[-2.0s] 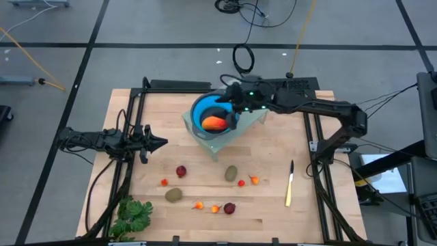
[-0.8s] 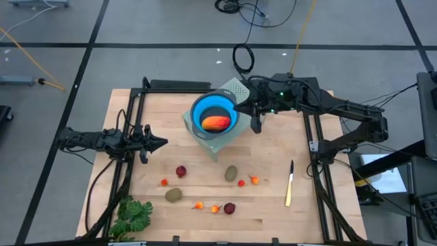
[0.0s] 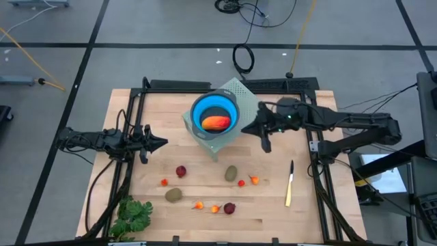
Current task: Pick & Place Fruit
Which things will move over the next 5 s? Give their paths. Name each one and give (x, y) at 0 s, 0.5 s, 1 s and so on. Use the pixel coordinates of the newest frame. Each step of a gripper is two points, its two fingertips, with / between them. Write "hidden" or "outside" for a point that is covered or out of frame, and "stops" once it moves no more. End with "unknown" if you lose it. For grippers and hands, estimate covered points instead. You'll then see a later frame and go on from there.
robot's left gripper: (167, 141)/(167, 142) (167, 139)/(167, 140) (167, 138)/(167, 139) (167, 138)/(167, 139) (166, 137)/(166, 138) (165, 135)/(165, 136) (164, 131)/(164, 132) (174, 142)/(174, 143) (180, 160)/(180, 161) (177, 183)/(177, 183) (177, 194)/(177, 194)
robot's right gripper: (241, 130)/(241, 130) (257, 134)/(257, 134) (268, 137)/(268, 137) (274, 137)/(274, 137) stops

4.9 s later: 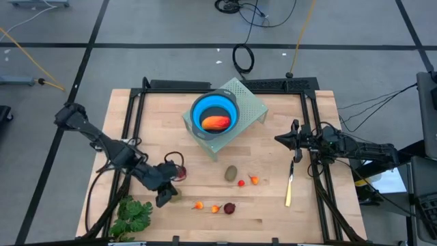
robot's left gripper: (178, 194)/(178, 194) (176, 194)/(176, 194) (174, 197)/(174, 197) (174, 195)/(176, 198) (173, 189)/(178, 202) (173, 186)/(176, 205) (172, 185)/(175, 203) (173, 186)/(176, 203) (174, 184)/(176, 202) (175, 189)/(177, 206) (175, 192)/(176, 204)

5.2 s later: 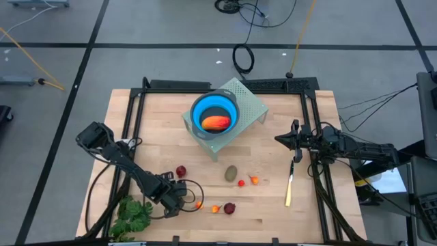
brown kiwi: hidden hidden (175, 161) (176, 148) (176, 141) (177, 139) (180, 142) (184, 146) (188, 146) (192, 146) (196, 132)
robot's left gripper: (175, 193)/(176, 202) (178, 183)/(179, 193) (180, 157)/(184, 165) (183, 143)/(186, 148) (183, 133)/(183, 136) (183, 133)/(183, 134) (182, 135)/(185, 146) (188, 138)/(192, 151) (196, 139)/(199, 150) (197, 138)/(200, 150) (200, 122)/(206, 133)

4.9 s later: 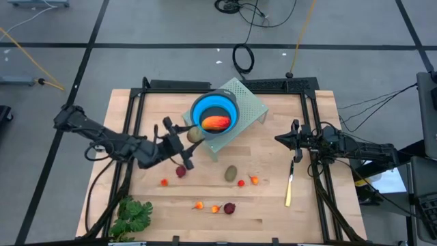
brown kiwi: (195, 135) (198, 122) (208, 113) hidden hidden hidden hidden hidden hidden hidden (206, 112)
robot's left gripper: (199, 125)/(205, 136) (202, 113)/(208, 123) (210, 105)/(215, 116) (211, 102)/(216, 111) (213, 100)/(217, 110) (210, 104)/(213, 113) (210, 104)/(213, 113) (209, 103)/(214, 114) (209, 100)/(213, 113) (209, 93)/(214, 107) (204, 99)/(209, 113)

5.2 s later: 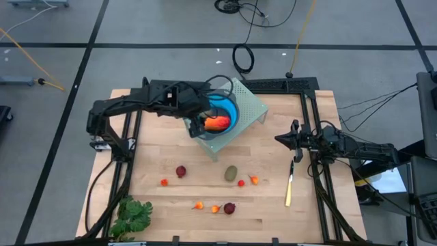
robot's left gripper: (201, 105)/(205, 119) (188, 100)/(193, 114) (179, 107)/(184, 120) (174, 117)/(176, 123) (173, 127)/(173, 127) (168, 132)/(168, 133) (166, 140)/(166, 140) (163, 145)/(163, 146) (158, 144)/(158, 145) (159, 149)/(159, 150) (158, 151)/(158, 152)
robot's right gripper: (275, 138)/(275, 138) (274, 138)/(274, 138) (272, 137)/(272, 137) (268, 140)/(268, 140) (262, 145)/(262, 145) (251, 153)/(251, 153) (240, 167)/(240, 167) (231, 175)/(231, 175) (228, 177)/(228, 177) (230, 182)/(230, 182) (229, 182)/(229, 182)

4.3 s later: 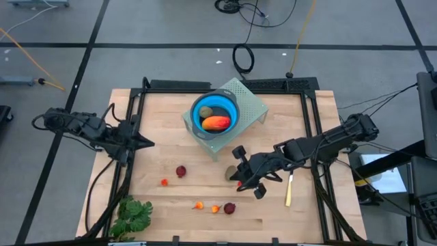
robot's right gripper: (230, 179)/(230, 179) (229, 181)/(229, 181) (230, 181)/(230, 181) (231, 182)/(229, 180) (232, 184)/(228, 177) (233, 185)/(226, 173) (232, 186)/(224, 174) (234, 181)/(226, 171) stops

